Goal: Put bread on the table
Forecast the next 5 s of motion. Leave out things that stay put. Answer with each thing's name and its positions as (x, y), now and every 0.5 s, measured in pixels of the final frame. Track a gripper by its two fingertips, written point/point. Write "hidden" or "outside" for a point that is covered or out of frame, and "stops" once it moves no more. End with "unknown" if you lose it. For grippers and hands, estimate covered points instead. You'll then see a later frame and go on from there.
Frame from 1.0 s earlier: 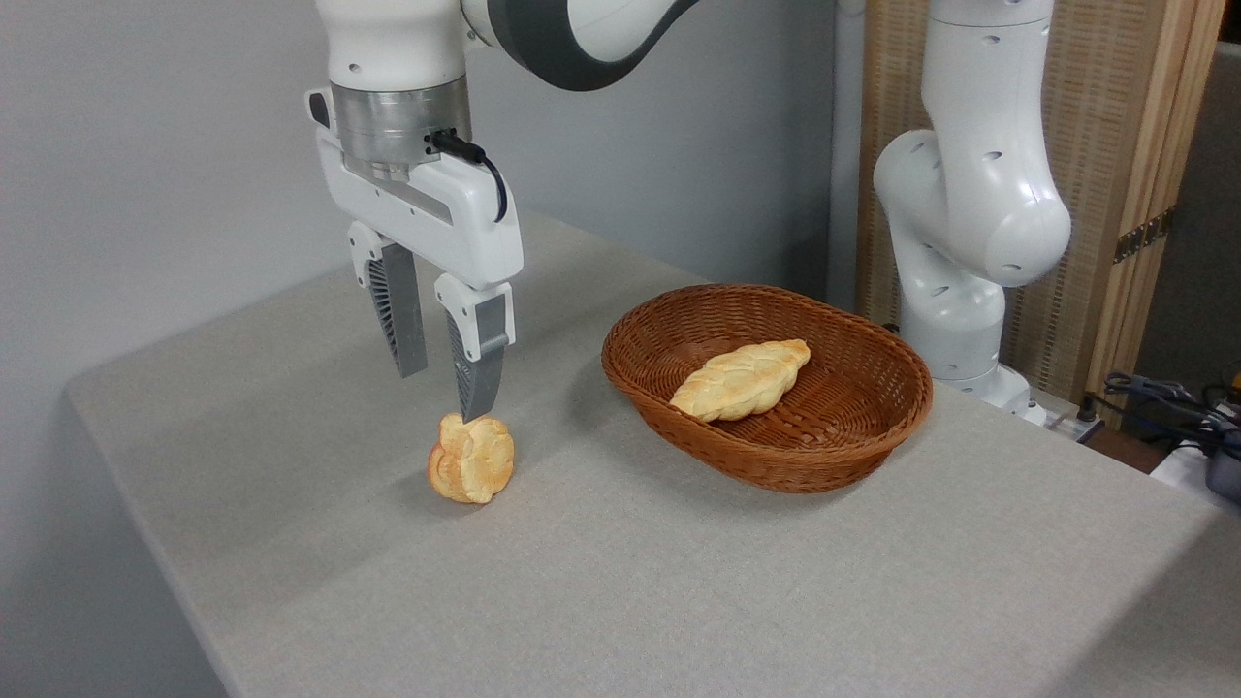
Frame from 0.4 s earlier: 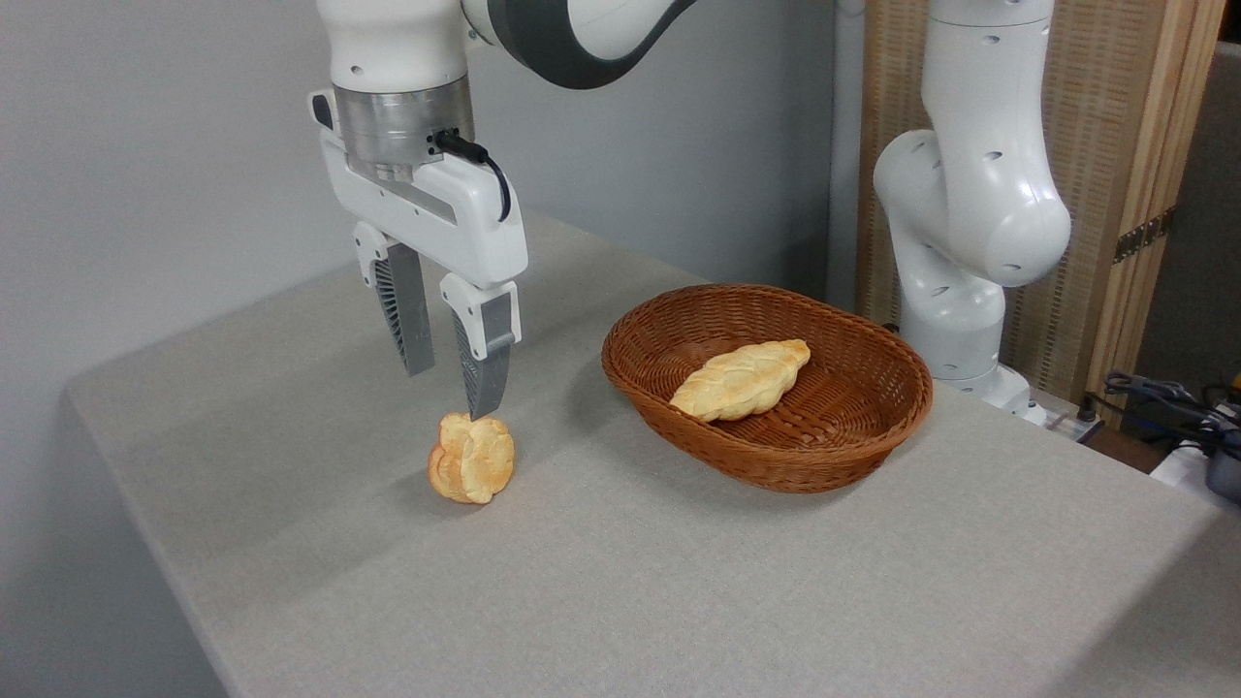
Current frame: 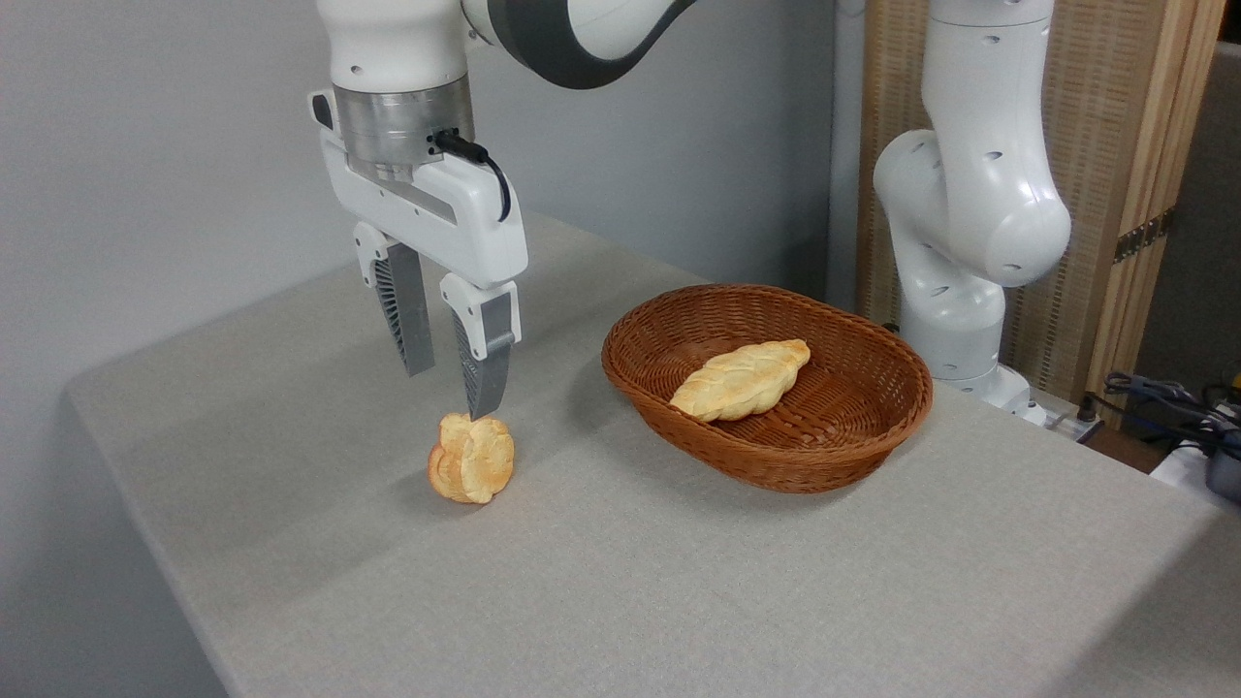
robot gripper: (421, 370)/(483, 415) (421, 370)/(483, 415) (442, 364)/(504, 408) (469, 357)/(530, 400) (496, 349)/(556, 392) (620, 331)/(675, 371) (689, 357)/(739, 392) (699, 373)/(739, 410) (697, 378)/(729, 413) (696, 380)/(722, 412) (704, 370)/(723, 397)

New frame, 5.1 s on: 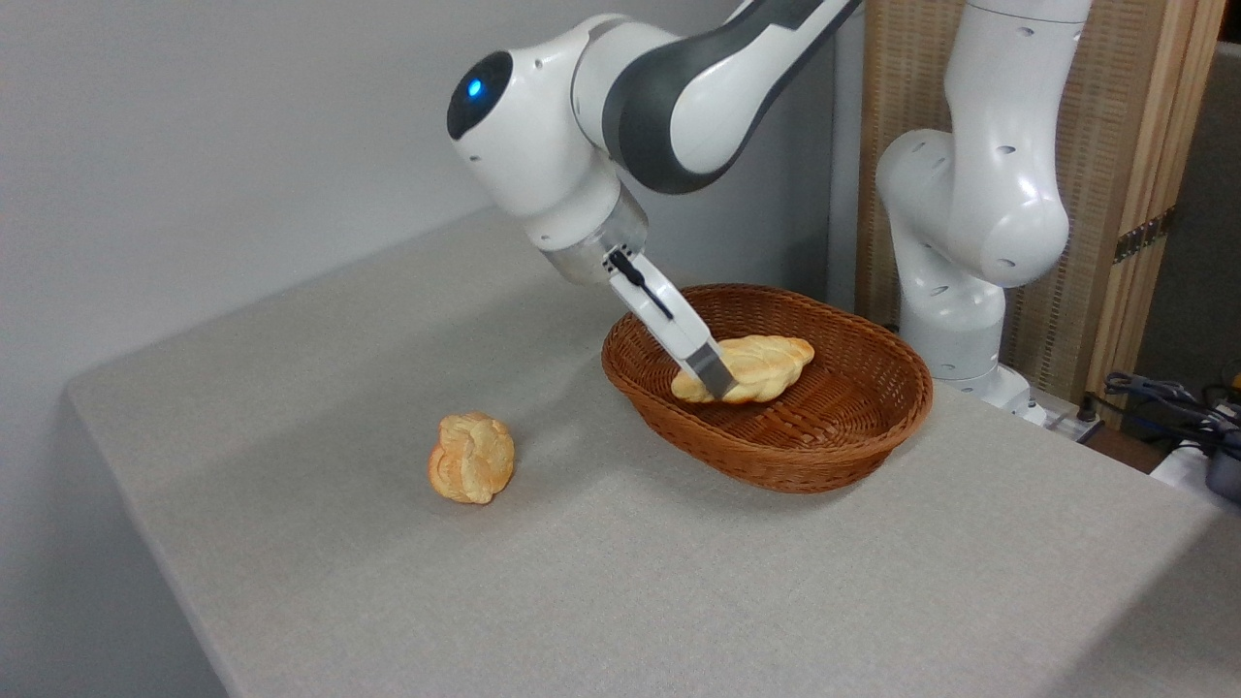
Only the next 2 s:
long braided bread: (743, 370) (694, 332) (584, 366) (525, 435) (502, 508)
robot gripper: (706, 368)/(723, 394) (657, 322)/(673, 345) (544, 344)/(564, 367) (487, 392)/(511, 420) (479, 384)/(514, 432)

